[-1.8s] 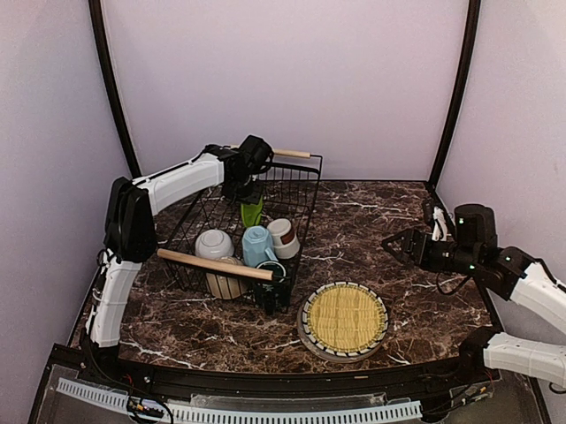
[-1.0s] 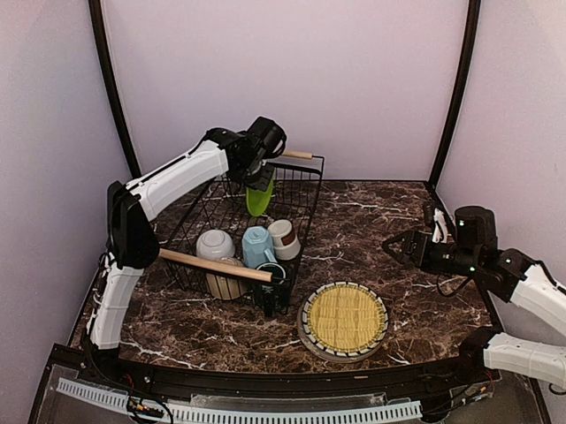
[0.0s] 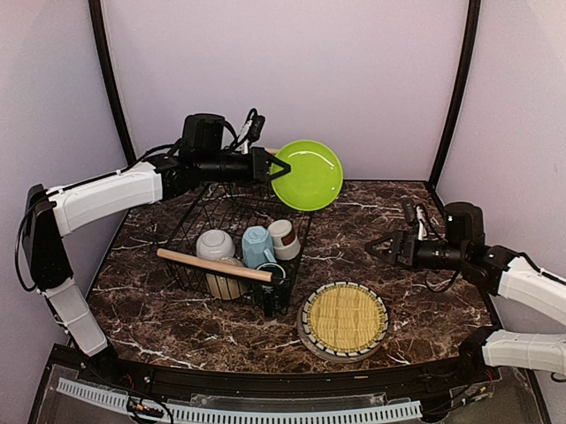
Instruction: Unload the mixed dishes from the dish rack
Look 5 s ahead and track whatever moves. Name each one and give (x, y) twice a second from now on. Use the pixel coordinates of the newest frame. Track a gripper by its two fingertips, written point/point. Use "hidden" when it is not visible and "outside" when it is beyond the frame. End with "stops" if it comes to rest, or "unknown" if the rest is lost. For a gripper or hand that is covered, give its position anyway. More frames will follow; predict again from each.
lime green plate: (306, 175) (329, 206) (344, 226) (348, 231) (358, 239) (362, 274) (346, 308) (345, 315) stops
robot's left gripper: (288, 171)/(290, 170) (320, 210)/(322, 210) (328, 221)/(329, 221) (328, 220)/(333, 220) (310, 214)/(332, 217) (282, 192)/(307, 194) (278, 197)/(303, 198) (277, 197)/(302, 198) (274, 199)/(300, 200) (253, 202)/(282, 207) (241, 223)/(270, 233)
robot's right gripper: (367, 247)/(383, 254) (368, 237)/(379, 243) (368, 231)/(371, 234) (368, 235)/(368, 236) (382, 238)/(383, 239) (386, 273)/(387, 273) (364, 306)/(365, 306) (360, 303)/(369, 304) (361, 299)/(374, 300) (360, 294)/(377, 294) (359, 276)/(382, 277)

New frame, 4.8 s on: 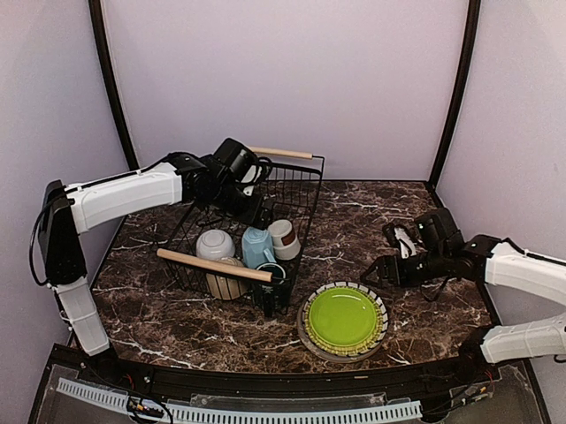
light blue mug: (258, 246) (257, 247) (256, 248) (255, 249) (254, 249) (254, 247) (248, 232) (253, 213) (262, 210) (269, 214) (277, 219)
robot's left gripper: (242, 212)/(272, 221) (244, 229)/(273, 239) (244, 235)/(272, 246) (244, 235)/(271, 247) (243, 234)/(269, 246) (243, 230)/(269, 241) (235, 212)/(263, 223) (235, 190)/(264, 200) (253, 176)/(278, 182) (266, 174)/(289, 175) (273, 164)/(280, 163)
robot's right gripper: (361, 279)/(384, 279) (357, 275)/(380, 275) (356, 274)/(380, 274) (355, 273)/(379, 274) (355, 273)/(379, 274) (355, 272)/(378, 273) (354, 270)/(377, 271) (341, 253)/(361, 255) (320, 198)/(324, 209) (310, 189)/(305, 207) (293, 197)/(291, 204)

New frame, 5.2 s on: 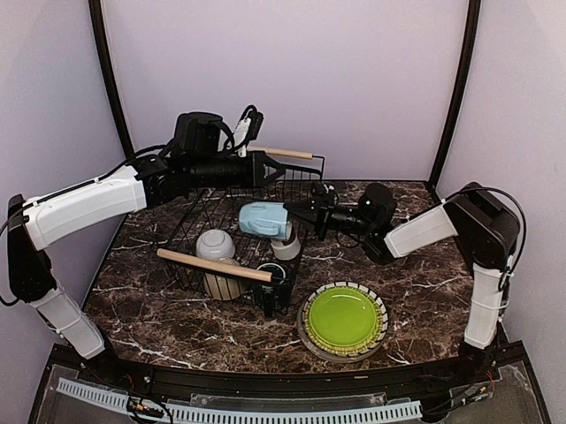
light blue mug: (264, 220) (268, 208) (316, 179) (370, 217) (369, 250) (359, 249) (356, 246) stops
robot's left gripper: (282, 169)/(283, 169) (267, 172)/(277, 172) (234, 157)/(260, 157) (237, 167)/(262, 169) (241, 178)/(266, 180) (239, 180)/(264, 181) (240, 180)/(265, 182) (243, 202)/(272, 206) (246, 228)/(276, 233) (255, 233)/(286, 239) (266, 230)/(291, 234)
robot's right gripper: (285, 206)/(285, 208) (288, 198)/(288, 200) (332, 162)/(332, 162) (378, 212)/(379, 212) (364, 244)/(365, 243) (351, 247)/(352, 246) (342, 244)/(354, 238) (343, 227)/(371, 215) (352, 228)/(383, 216) (349, 231)/(379, 219) (356, 233)/(386, 222)

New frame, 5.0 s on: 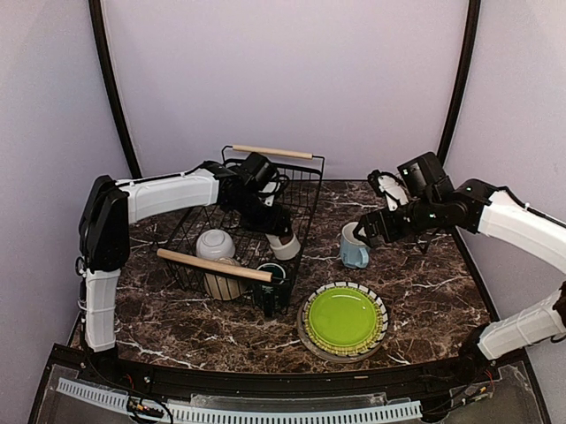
white cup with brown band: (282, 240) (280, 234) (274, 205) (299, 188) (324, 195) (330, 196) (349, 193) (378, 189) (405, 208) (399, 240) (396, 249)
robot's left gripper: (267, 231)/(290, 233) (267, 230)/(289, 233) (247, 186)/(270, 188) (282, 187)/(294, 178) (312, 196)/(316, 183) (314, 199)/(318, 186) (311, 204)/(320, 192) (285, 190)/(303, 182) (273, 193)/(295, 188) (270, 196)/(294, 191) (266, 203)/(290, 198)
robot's right gripper: (355, 233)/(386, 222) (351, 234)/(382, 224) (343, 227)/(372, 220) (337, 208)/(348, 212) (337, 199)/(335, 202) (343, 195)/(343, 196) (345, 198)/(344, 198) (381, 183)/(381, 183) (406, 217)/(407, 217) (395, 244)/(396, 244) (390, 248)/(392, 248)

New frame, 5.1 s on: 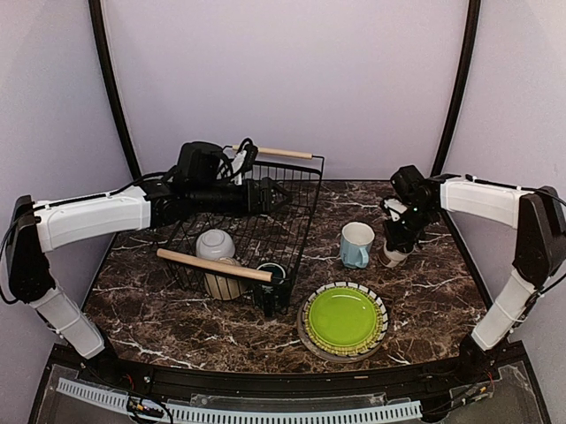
dark green mug: (271, 287) (271, 287) (271, 287) (269, 287) (265, 287) (261, 286) (262, 280) (265, 264) stops
robot's left gripper: (266, 203)/(291, 198) (263, 217)/(290, 214) (252, 245)/(284, 248) (258, 266)/(288, 273) (251, 267)/(284, 277) (247, 270)/(279, 281) (247, 268)/(278, 279) (253, 255)/(283, 267) (253, 253)/(285, 266) (247, 262)/(280, 277) (247, 263)/(277, 277)
robot's right gripper: (388, 248)/(392, 247) (383, 238)/(399, 236) (385, 227)/(405, 224) stops

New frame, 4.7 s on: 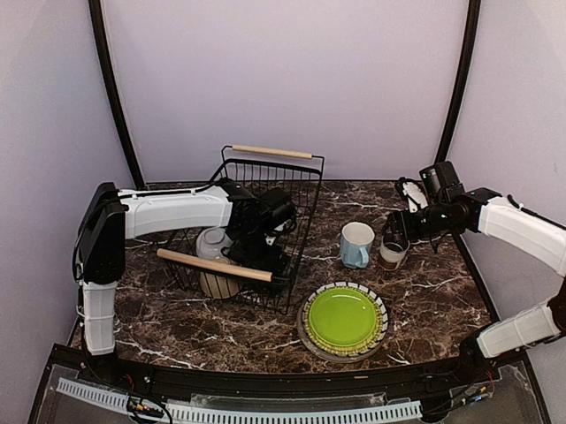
dark green mug: (264, 266) (264, 256) (270, 212) (294, 194) (313, 205) (318, 213) (321, 216) (362, 187) (405, 209) (439, 246) (432, 252)
robot's left gripper: (247, 263)/(279, 278) (246, 259)/(277, 274) (247, 197)/(281, 204) (293, 198)/(308, 191) (310, 207)/(320, 203) (314, 214)/(326, 221) (308, 210)/(324, 223) (285, 189)/(307, 200) (250, 189)/(280, 192) (249, 192)/(280, 194) (245, 199)/(276, 201)
robot's right gripper: (383, 232)/(406, 228) (384, 227)/(408, 224) (378, 214)/(407, 213) (345, 198)/(349, 202) (331, 197)/(326, 204) (325, 197)/(320, 203) (324, 203)/(322, 205) (359, 179)/(359, 180) (432, 210)/(435, 210) (425, 240)/(428, 240) (420, 246)/(422, 246)

